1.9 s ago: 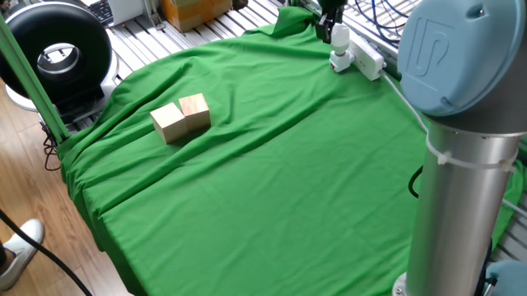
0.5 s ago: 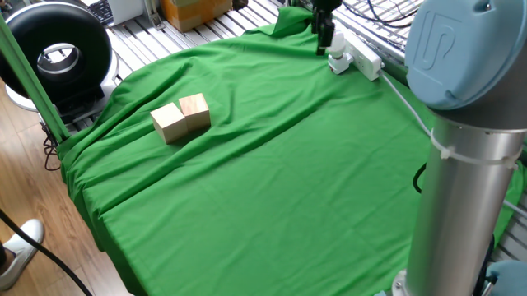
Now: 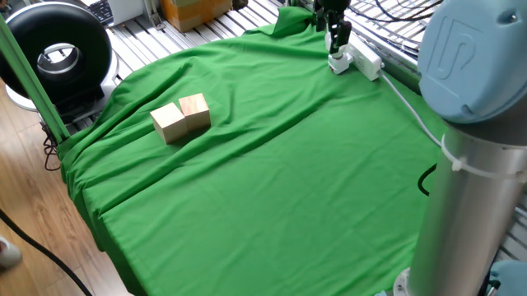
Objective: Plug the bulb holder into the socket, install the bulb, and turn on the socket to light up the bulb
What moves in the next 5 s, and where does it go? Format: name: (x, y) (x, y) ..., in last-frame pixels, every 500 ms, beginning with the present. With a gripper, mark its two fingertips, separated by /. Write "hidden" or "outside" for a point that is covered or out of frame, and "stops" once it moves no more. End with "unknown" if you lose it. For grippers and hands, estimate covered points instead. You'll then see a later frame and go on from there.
gripper: (331, 52)/(320, 33) (334, 47)/(320, 29) (337, 49)/(322, 34) (338, 47)/(329, 39) (334, 43)/(332, 41) (330, 42)/(330, 41) stops

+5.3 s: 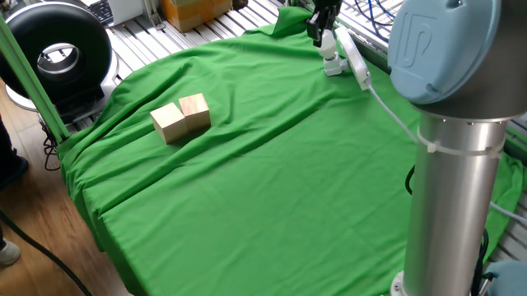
white light bulb: (326, 44) (338, 50) (338, 50) (338, 51) (338, 51) (338, 51) (337, 51) (338, 51) (336, 49) stops
white bulb holder: (333, 65) (343, 71) (343, 71) (343, 71) (343, 71) (343, 71) (343, 71) (343, 71) (341, 70) stops
gripper: (326, 47)/(331, 41) (319, 51)/(333, 35) (318, 49)/(330, 33) (322, 52)/(325, 35) (330, 53)/(326, 37) (337, 51)/(329, 36) (336, 52)/(329, 41) (333, 48)/(332, 48) (331, 46)/(331, 46) (330, 44)/(330, 44) (330, 42)/(330, 42)

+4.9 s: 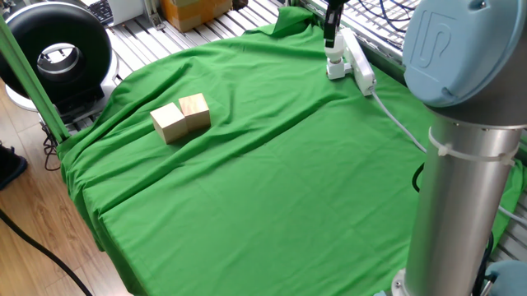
gripper: (330, 42)/(330, 42) (329, 42)/(330, 42) (322, 47)/(333, 35) (317, 48)/(332, 28) (322, 53)/(327, 34) (332, 55)/(327, 40) (333, 53)/(328, 44) (329, 46)/(329, 45) stops

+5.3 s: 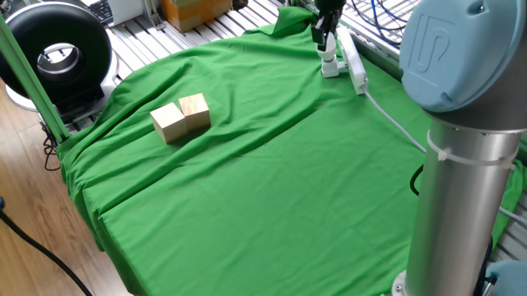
gripper: (325, 45)/(326, 45) (322, 48)/(331, 39) (318, 51)/(333, 32) (323, 50)/(329, 30) (326, 55)/(323, 39) (327, 52)/(322, 42) (326, 44)/(326, 43) (325, 44)/(325, 44) (325, 45)/(325, 45) (328, 43)/(328, 43) (329, 43)/(329, 42)

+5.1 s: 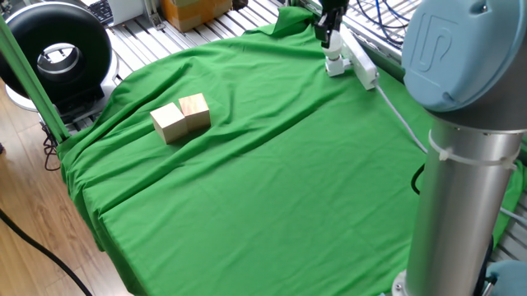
gripper: (329, 42)/(329, 42) (326, 44)/(332, 37) (321, 47)/(333, 32) (323, 47)/(331, 29) (325, 52)/(324, 37) (328, 51)/(322, 37) (328, 48)/(323, 38) (325, 44)/(325, 43) stops

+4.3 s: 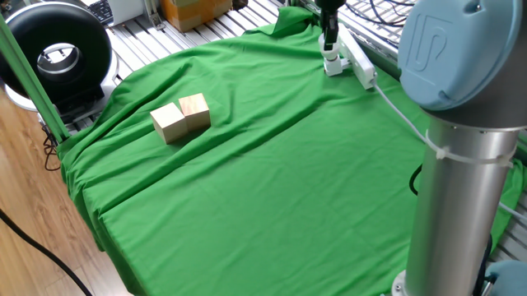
gripper: (326, 44)/(326, 43) (327, 43)/(327, 42) (328, 41)/(328, 41) (332, 39)/(332, 39) (333, 38)/(333, 37) (333, 39)/(333, 38) (330, 43)/(335, 35) (328, 46)/(335, 30) (327, 46)/(334, 29) (323, 49)/(325, 34) (325, 49)/(320, 35)

